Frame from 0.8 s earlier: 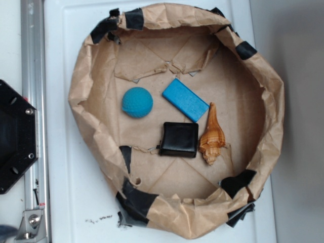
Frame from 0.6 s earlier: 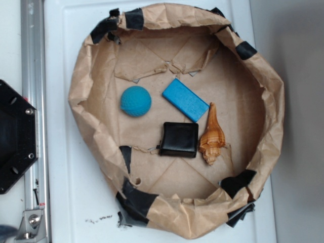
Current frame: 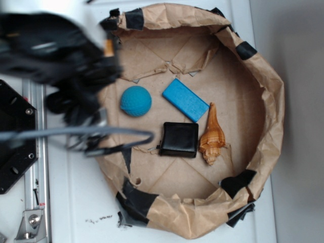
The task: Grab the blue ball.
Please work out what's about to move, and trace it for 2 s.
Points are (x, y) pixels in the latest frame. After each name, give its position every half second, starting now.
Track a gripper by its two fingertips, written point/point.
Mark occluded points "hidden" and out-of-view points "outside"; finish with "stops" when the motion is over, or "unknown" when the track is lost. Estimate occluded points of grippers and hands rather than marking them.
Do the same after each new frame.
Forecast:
robot's right gripper: (80, 56)/(90, 116) (132, 58)/(138, 107) (137, 86)/(135, 129) (135, 81)/(133, 109) (152, 90)/(150, 116)

